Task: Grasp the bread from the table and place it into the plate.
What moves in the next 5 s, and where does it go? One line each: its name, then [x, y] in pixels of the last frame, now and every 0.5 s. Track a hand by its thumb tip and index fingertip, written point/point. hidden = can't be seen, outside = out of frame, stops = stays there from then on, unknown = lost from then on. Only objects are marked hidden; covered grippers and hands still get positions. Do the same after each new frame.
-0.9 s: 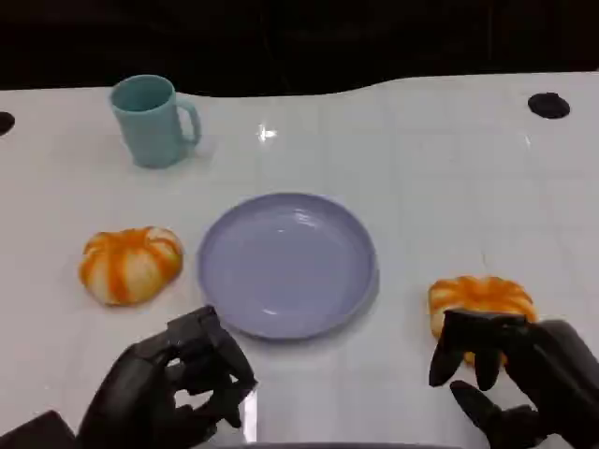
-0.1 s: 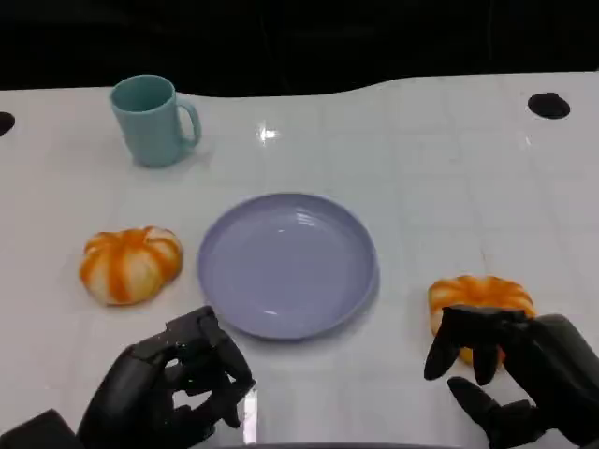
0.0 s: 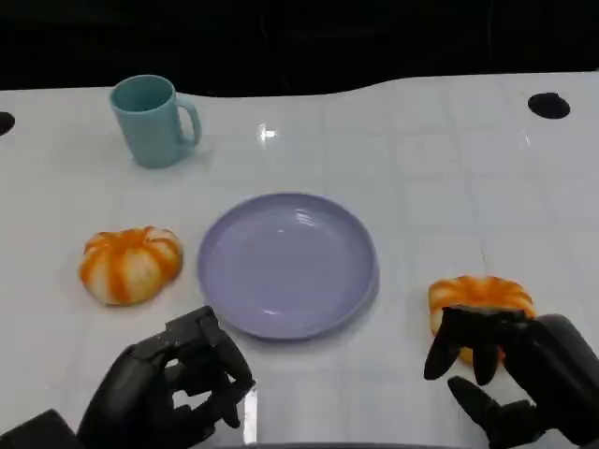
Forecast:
orange striped bread roll: [481, 320] [481, 320] [481, 320] [481, 320] [481, 320] [478, 311] [476, 301] [432, 273] [377, 240] [324, 230] [305, 248]
left robot hand: [249, 384]/[251, 380] [249, 384]/[251, 380] [251, 380]/[251, 376] [250, 378]/[250, 374] [250, 378]/[250, 374] [249, 380]/[250, 377] [249, 383]/[250, 379] [253, 386]/[254, 381] [257, 388]/[259, 384] [264, 391]/[266, 387] [269, 393]/[270, 387]
right robot hand: [450, 379]/[428, 377] [460, 370]/[420, 333] [491, 390]/[441, 275] [497, 394]/[447, 280] [483, 382]/[438, 283] [474, 364]/[440, 288] [465, 347]/[441, 293] [422, 317]/[401, 269] [370, 284]/[349, 237] [320, 271]/[293, 224] [310, 281]/[272, 226]

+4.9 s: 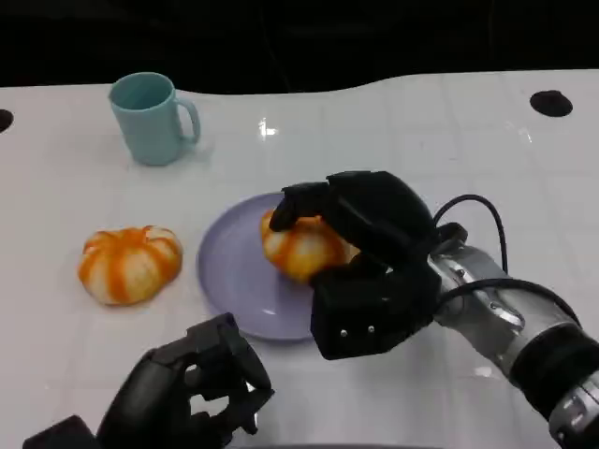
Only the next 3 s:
orange striped bread roll: [309, 243] [289, 265] [281, 274] stops
right robot hand: [311, 280]/[273, 228] [307, 285]/[269, 217] [330, 300]/[291, 219] [372, 316]/[344, 272] [408, 342]/[391, 331] [429, 364]/[411, 361] [441, 377]/[420, 381]

